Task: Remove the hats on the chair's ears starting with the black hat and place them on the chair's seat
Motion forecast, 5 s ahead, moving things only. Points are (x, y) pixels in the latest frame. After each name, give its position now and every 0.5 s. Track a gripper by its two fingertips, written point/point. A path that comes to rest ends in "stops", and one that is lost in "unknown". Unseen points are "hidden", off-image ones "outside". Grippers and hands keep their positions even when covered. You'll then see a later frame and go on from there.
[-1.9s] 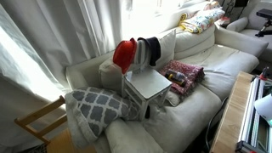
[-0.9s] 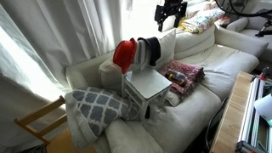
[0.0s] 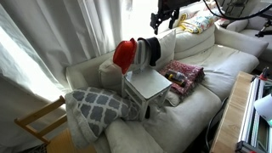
black hat: (151, 51) (151, 51) (151, 51) (151, 51) (151, 51) (151, 51) (151, 51) (151, 47) (156, 35) (171, 33) (167, 51)
gripper: (170, 28)/(157, 34) (162, 30)/(152, 38) (156, 33)/(147, 41) (154, 35)/(145, 43) (153, 38)/(148, 42) (153, 40)/(146, 46) (150, 42)/(149, 43) (152, 37)/(152, 38) (164, 21)/(164, 21) (177, 18)/(177, 19) (175, 35)/(175, 35)

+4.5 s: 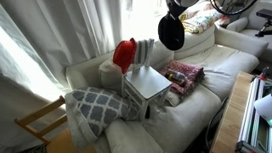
black hat: (171, 32) (168, 50) (161, 67) (153, 70) (144, 73) (144, 75) (149, 76) (149, 74) stops
gripper: (177, 18)/(177, 18) (175, 34)/(175, 34) (170, 48)/(170, 48) (167, 54)/(167, 54) (153, 59)/(153, 59) (152, 60)/(152, 60) (159, 67)/(159, 67) (163, 68)/(163, 68) (165, 68)/(160, 66) (165, 55)/(153, 52) (151, 47)/(138, 41)

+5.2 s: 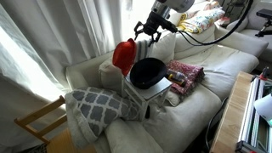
red hat: (125, 56) (123, 55) (121, 54) (120, 53) (127, 45) (134, 38) (148, 44) (152, 46) (156, 44) (156, 52) (155, 55)
gripper: (148, 46)/(135, 41) (141, 47)/(130, 42) (134, 46)/(130, 44) (130, 44)/(130, 44) (130, 36)/(129, 36) (141, 23)/(141, 23) (154, 27)/(154, 27) (155, 30)/(155, 30) (157, 29)/(156, 29) (155, 38)/(155, 39) (154, 44)/(154, 44)

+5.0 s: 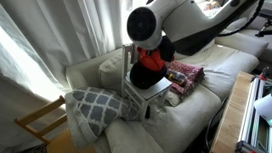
red hat: (155, 55) (154, 58) (153, 61) (151, 64) (150, 67) (151, 69) (152, 70) stops
gripper: (154, 44)/(154, 44) (154, 45)/(153, 46) (153, 53)/(153, 53) (150, 61)/(150, 62) (144, 66)/(144, 66) (144, 71)/(144, 71) (146, 73)/(143, 80) (145, 69)/(137, 81) (142, 48)/(131, 57) (150, 20)/(138, 25) outside

